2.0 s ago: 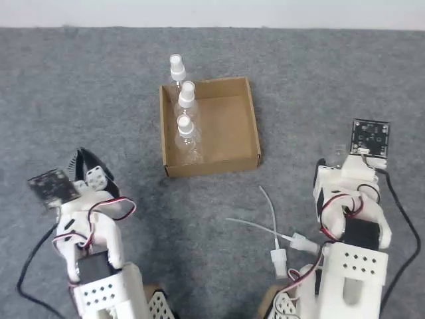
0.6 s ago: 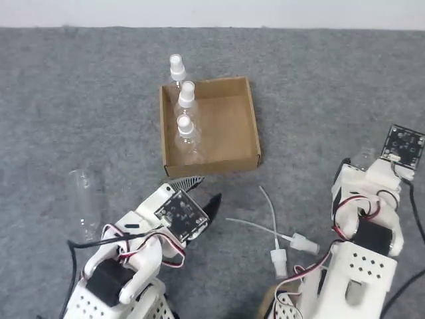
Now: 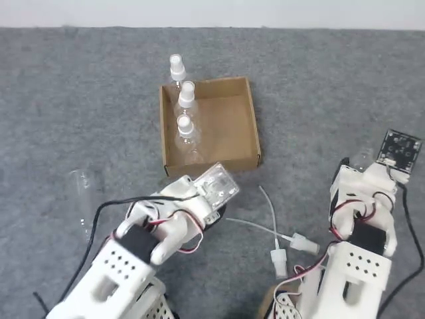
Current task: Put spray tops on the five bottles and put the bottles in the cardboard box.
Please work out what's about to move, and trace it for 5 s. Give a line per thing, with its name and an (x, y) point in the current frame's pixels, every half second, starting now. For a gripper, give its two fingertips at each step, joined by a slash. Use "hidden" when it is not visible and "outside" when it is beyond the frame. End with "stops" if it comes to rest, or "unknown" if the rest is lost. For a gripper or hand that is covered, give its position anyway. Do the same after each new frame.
white spray top with tube: (284, 237) (284, 237) (284, 237) (283, 235) (276, 226) (254, 226) (239, 229) (217, 223) (214, 231) (214, 235) (214, 235)
white spray top with tube: (276, 244) (276, 244) (276, 244) (276, 244) (276, 244) (262, 248) (254, 253) (252, 253) stops
left gripper: (212, 191)/(225, 207) (226, 203)/(240, 222) (236, 207)/(245, 228) (243, 212)/(248, 232) (235, 222)/(238, 230) (216, 225)/(218, 232) (202, 227)/(205, 233) (180, 220)/(185, 226) (180, 219)/(188, 229) (197, 214)/(206, 231) (214, 211)/(222, 232)

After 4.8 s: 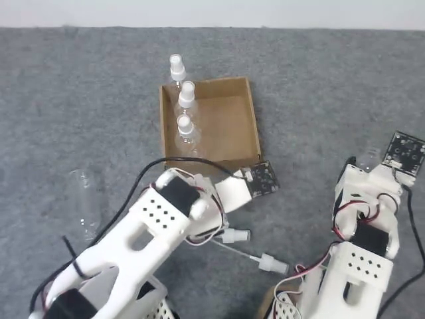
clear plastic bottle: (366, 167) (366, 167) (366, 167) (366, 167) (366, 167) (366, 167) (361, 166) (352, 167) (341, 168) (330, 166) (316, 166)
white spray top with tube: (214, 235) (214, 235) (214, 235) (220, 232) (220, 231) (218, 227) (218, 218) (213, 200) (197, 179) (173, 162) (161, 156)
left gripper: (210, 209)/(219, 230) (219, 213)/(226, 235) (226, 217)/(231, 239) (229, 225)/(232, 237) (229, 225)/(232, 236) (230, 218)/(234, 229) (231, 208)/(240, 217) (220, 188)/(235, 197) (191, 167)/(211, 172) (160, 153)/(182, 150) (147, 146)/(166, 141)
right gripper: (353, 157)/(383, 163) (353, 157)/(383, 163) (353, 157)/(383, 163) (353, 157)/(383, 163) (353, 157)/(383, 163) (353, 157)/(383, 163) (347, 155)/(378, 161) (337, 157)/(369, 160) (325, 159)/(358, 160) (313, 158)/(346, 158) (297, 158)/(331, 157)

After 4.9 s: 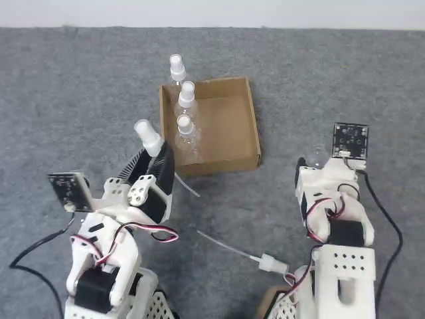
clear plastic bottle: (320, 165) (300, 168) (280, 172) (259, 180) (244, 186) (239, 188) stops
white spray top with tube: (161, 157) (159, 154) (157, 150) (157, 150) (140, 145) (137, 144) (152, 149) (167, 155) (182, 161) (198, 167) (214, 173)
left gripper: (147, 146)/(167, 142) (144, 145)/(164, 139) (141, 144)/(161, 136) (142, 145)/(159, 135) (128, 142)/(141, 131) (127, 141)/(137, 130) (140, 145)/(152, 133) (155, 151)/(168, 140) (169, 157)/(184, 146) (184, 163)/(202, 154) (199, 168)/(218, 164)
right gripper: (301, 158)/(335, 157) (280, 162)/(314, 159) (259, 167)/(292, 161) (237, 177)/(268, 166) (223, 186)/(250, 169) (218, 190)/(243, 168) stops

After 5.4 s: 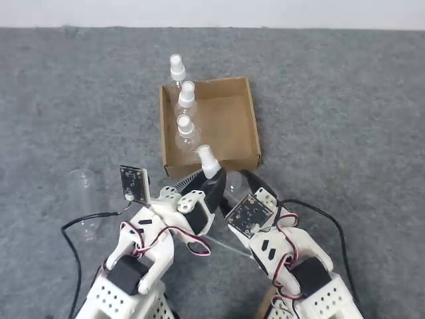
clear plastic bottle: (238, 190) (240, 189) (243, 189) (245, 188) (245, 187) (244, 186) (238, 179) (237, 175) (226, 172) (231, 165) (249, 157)
white spray top with tube: (218, 176) (222, 177) (226, 177) (229, 177) (229, 175) (230, 173) (224, 167) (223, 163) (221, 172) (235, 178) (250, 169)
left gripper: (205, 169)/(224, 167) (191, 166)/(216, 162) (178, 163)/(209, 156) (165, 160)/(201, 151) (157, 153)/(191, 140) (149, 145)/(181, 130) (149, 142)/(181, 128) (153, 144)/(183, 129) (179, 152)/(212, 146) (191, 160)/(226, 158) (185, 161)/(221, 158)
right gripper: (218, 193)/(242, 171) (220, 192)/(244, 170) (221, 190)/(246, 169) (222, 188)/(248, 168) (222, 186)/(248, 166) (222, 184)/(248, 165) (214, 175)/(241, 155) (212, 170)/(240, 150) (204, 176)/(231, 154) (213, 170)/(241, 150) (230, 161)/(261, 145)

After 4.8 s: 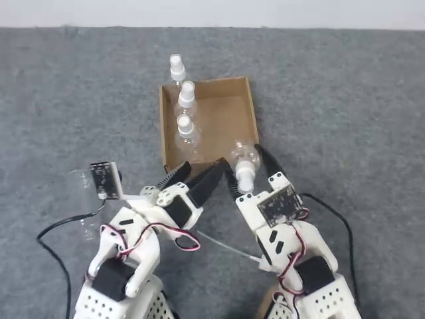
clear plastic bottle: (244, 157) (257, 157) (276, 155) (278, 155) (279, 155) (288, 156) (285, 151) (281, 146) (267, 125) (242, 122) (236, 111)
white spray top with tube: (245, 170) (257, 168) (274, 163) (276, 163) (277, 163) (285, 163) (282, 159) (278, 155) (262, 126) (236, 118) (231, 106)
left gripper: (188, 161)/(223, 159) (181, 161)/(218, 156) (161, 155)/(196, 145) (126, 150)/(159, 132) (104, 149)/(135, 125) (94, 138)/(123, 116) stops
right gripper: (224, 161)/(256, 144) (238, 162)/(269, 147) (257, 157)/(288, 144) (258, 156)/(290, 144) (259, 155)/(292, 144) (268, 155)/(301, 145) (264, 151)/(298, 138) (259, 146)/(295, 131) (248, 127)/(282, 113) (224, 123)/(256, 109) (218, 106)/(250, 96)

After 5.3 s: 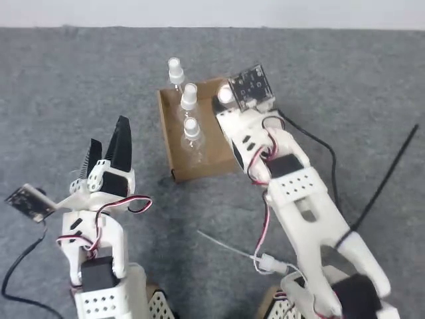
clear plastic bottle: (232, 105) (226, 103) (224, 100) (226, 97) (226, 95) (226, 95) (228, 95) (231, 94) (234, 93) stops
white spray top with tube: (228, 98) (222, 93) (221, 89) (223, 85) (223, 82) (224, 82) (226, 81) (230, 81) (234, 80) stops
right gripper: (214, 98)/(246, 89) (210, 95)/(241, 87) (208, 93)/(239, 86) (211, 89)/(241, 84) (211, 86)/(242, 81) (211, 85)/(242, 81) (212, 90)/(244, 85) (215, 97)/(246, 91) (218, 104)/(249, 97) (222, 106)/(252, 99) (226, 110)/(256, 103)

